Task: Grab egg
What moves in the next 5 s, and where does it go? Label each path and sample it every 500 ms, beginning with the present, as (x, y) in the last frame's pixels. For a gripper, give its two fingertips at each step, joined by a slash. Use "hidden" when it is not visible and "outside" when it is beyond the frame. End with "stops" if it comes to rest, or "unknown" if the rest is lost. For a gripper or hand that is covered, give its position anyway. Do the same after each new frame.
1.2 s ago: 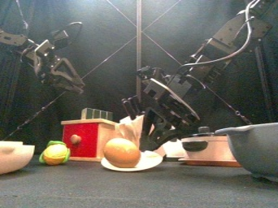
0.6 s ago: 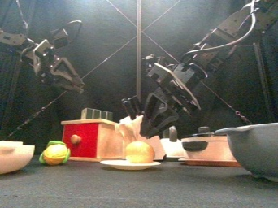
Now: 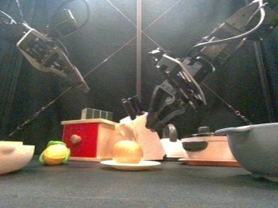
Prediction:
brown egg: (128, 152) (121, 152) (119, 152) (123, 152) (120, 152) (127, 152) (129, 152) (129, 152) (130, 152) (131, 152) (120, 152)
left gripper: (87, 92)/(89, 89) (94, 122)/(107, 120) (101, 137)/(119, 131) (102, 151)/(122, 140) (101, 158)/(123, 143) (107, 155)/(130, 140) (110, 151)/(129, 138) (113, 141)/(119, 137) (99, 142)/(110, 139) (80, 146)/(101, 142) (83, 141)/(107, 132)
right gripper: (152, 131)/(147, 127) (165, 125)/(160, 121) (169, 127)/(164, 124) (169, 127)/(165, 124) (170, 129)/(166, 125) (171, 129)/(166, 125) (171, 129)/(166, 125) (169, 129)/(162, 124) (159, 140)/(153, 135) (147, 153)/(142, 149) (140, 155)/(134, 150)

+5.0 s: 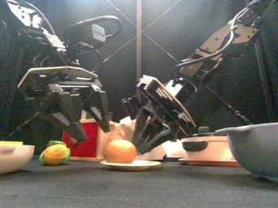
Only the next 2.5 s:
left gripper: (83, 141)/(107, 132) (93, 144)/(115, 135) (101, 149)/(120, 140) (104, 155)/(119, 145) (108, 156)/(120, 146) (110, 158)/(121, 147)
right gripper: (140, 155)/(134, 150) (141, 157)/(135, 152) (148, 157)/(142, 152) (156, 154)/(150, 150) stops

